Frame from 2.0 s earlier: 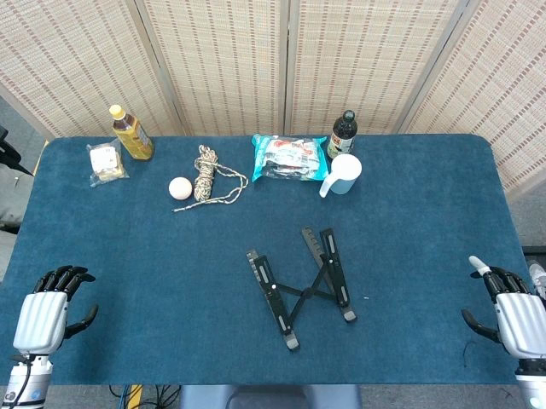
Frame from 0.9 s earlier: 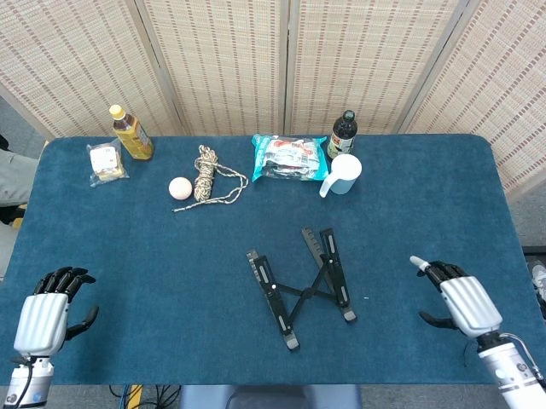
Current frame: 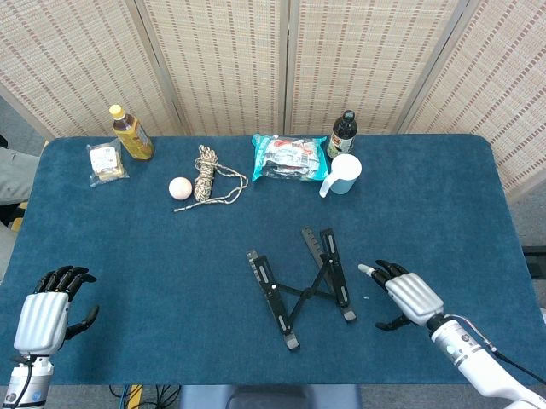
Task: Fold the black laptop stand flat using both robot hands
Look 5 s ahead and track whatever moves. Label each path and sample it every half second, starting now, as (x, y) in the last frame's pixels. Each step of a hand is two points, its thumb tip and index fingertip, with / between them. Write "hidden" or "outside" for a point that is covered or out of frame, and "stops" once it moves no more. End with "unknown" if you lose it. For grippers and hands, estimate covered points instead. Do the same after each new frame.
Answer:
black laptop stand: (302, 288) (299, 290) (275, 295) (259, 295) (262, 294) (262, 294) (260, 294) (261, 296) (267, 301) stops
right robot hand: (375, 325)/(359, 267) (357, 330)/(339, 272) (333, 332)/(312, 275) (318, 321)/(297, 263) (326, 304)/(309, 245) (294, 284)/(284, 225) (275, 279)/(263, 221) (285, 293)/(263, 233) (318, 322)/(287, 258) (324, 329)/(294, 263) (306, 317)/(281, 252)

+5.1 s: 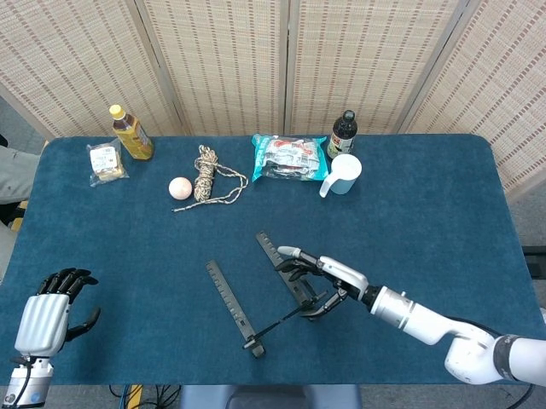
left robot hand: (99, 308)/(98, 282) (100, 309)/(98, 282) (100, 309)/(100, 281) (102, 308)/(100, 281) (107, 306)/(107, 280) (132, 311)/(140, 283) (172, 330)/(190, 298) (195, 349)/(216, 317) (218, 357)/(240, 325) (225, 362)/(247, 332) (229, 366)/(251, 338)
right robot hand: (301, 314)/(278, 250) (299, 320)/(275, 259) (303, 327)/(280, 269) (308, 330)/(287, 274) (313, 326)/(292, 269) (320, 313)/(299, 250) (328, 303)/(310, 233) (333, 304)/(314, 234) (336, 304)/(317, 235) stops

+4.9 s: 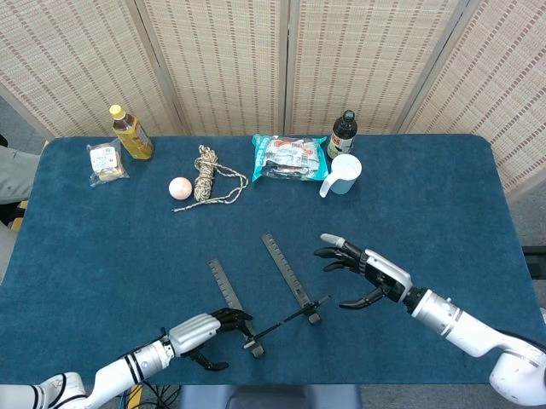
black laptop stand: (271, 303) (271, 305) (271, 305) (271, 305) (269, 304) (264, 297) (263, 295) (263, 295) (263, 295) (258, 295) (242, 294)
left robot hand: (229, 365)/(251, 336) (229, 370)/(253, 343) (217, 350)/(236, 319) (185, 308)/(197, 273) (160, 287)/(169, 249) (147, 276)/(154, 237) (159, 276)/(174, 237) (177, 273)/(197, 235) (180, 278)/(200, 239) (180, 278)/(199, 239) (178, 277)/(195, 236)
right robot hand: (340, 305)/(321, 236) (340, 304)/(322, 236) (340, 305)/(322, 236) (336, 306)/(314, 240) (318, 298)/(295, 235) (302, 272)/(288, 206) (313, 271)/(289, 210) (328, 296)/(287, 258) (306, 305)/(276, 276) (295, 308)/(260, 283) (278, 310)/(241, 290)

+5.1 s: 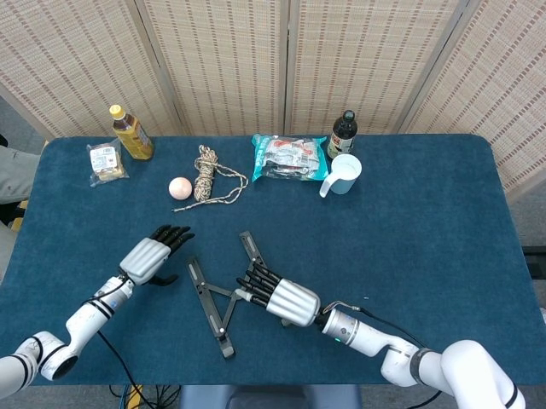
black laptop stand: (238, 294) (231, 293) (231, 293) (231, 293) (230, 292) (228, 289) (225, 286) (223, 284) stops
left robot hand: (177, 276)/(195, 235) (183, 275)/(200, 235) (182, 278)/(198, 238) (184, 279)/(200, 239) (186, 280)/(203, 239) (188, 280)/(206, 240) (192, 280)/(210, 241) (191, 278)/(209, 239) (183, 273)/(198, 233) (159, 263)/(166, 220) (149, 262)/(154, 217)
right robot hand: (273, 311)/(235, 291) (265, 313)/(227, 295) (267, 312)/(229, 293) (268, 312)/(230, 294) (262, 313)/(225, 296) (256, 312)/(220, 295) (249, 311)/(211, 293) (243, 311)/(204, 293) (240, 312)/(200, 295) (238, 305)/(200, 296) (237, 297)/(202, 297)

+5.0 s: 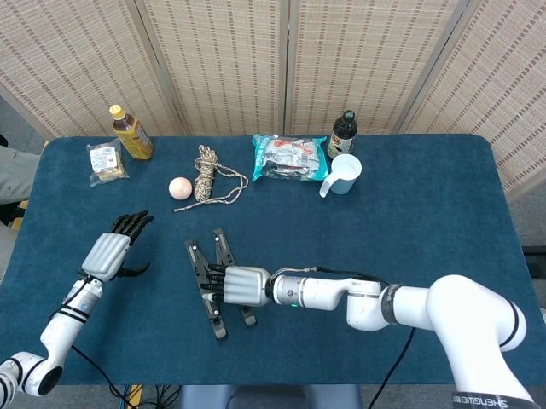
left robot hand: (149, 262)/(154, 217) (143, 262)/(145, 216) (141, 262)/(142, 216) (141, 262)/(142, 217) (142, 262)/(142, 217) (142, 262)/(142, 217) (144, 262)/(145, 217) (141, 261)/(142, 215) (119, 266)/(116, 219) (101, 283)/(92, 235) (98, 296)/(89, 247)
right robot hand: (237, 297)/(202, 297) (235, 300)/(196, 306) (233, 300)/(193, 307) (232, 299)/(193, 306) (230, 298)/(197, 304) (227, 296)/(199, 302) (222, 292)/(187, 291) (260, 271)/(220, 248) (349, 258)/(326, 212) (427, 282)/(428, 227) (458, 304)/(469, 247)

